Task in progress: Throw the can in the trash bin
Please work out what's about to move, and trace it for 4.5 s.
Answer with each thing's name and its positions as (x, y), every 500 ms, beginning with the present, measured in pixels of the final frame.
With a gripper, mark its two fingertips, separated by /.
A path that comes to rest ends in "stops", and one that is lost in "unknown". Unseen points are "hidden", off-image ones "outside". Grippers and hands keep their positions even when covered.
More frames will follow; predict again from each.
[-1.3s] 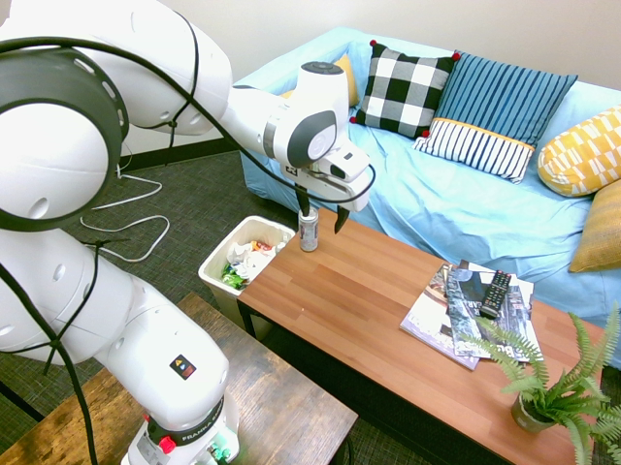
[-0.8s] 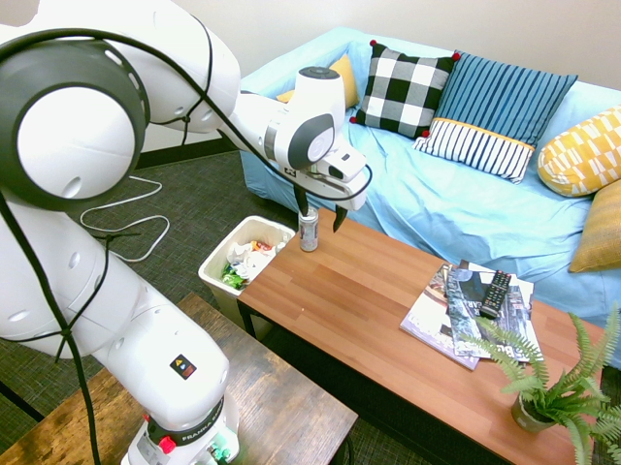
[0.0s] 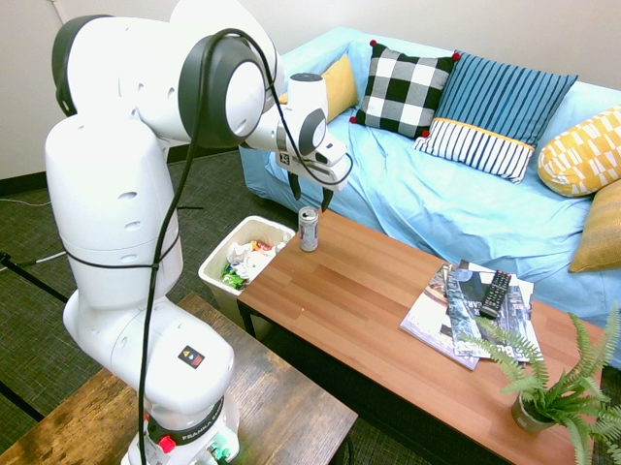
silver drink can: (309, 230) (309, 230) (309, 230) (309, 230) (309, 230) (310, 231) (303, 229) (270, 218) (242, 209) (243, 218)
gripper: (324, 208)/(300, 197) (317, 214)/(295, 202) (316, 224)/(296, 211) (320, 230)/(300, 218) (319, 233)/(299, 221) (319, 234)/(301, 222) (316, 230)/(305, 223) (283, 205)/(272, 201) (244, 206)/(233, 205) (246, 215)/(235, 215)

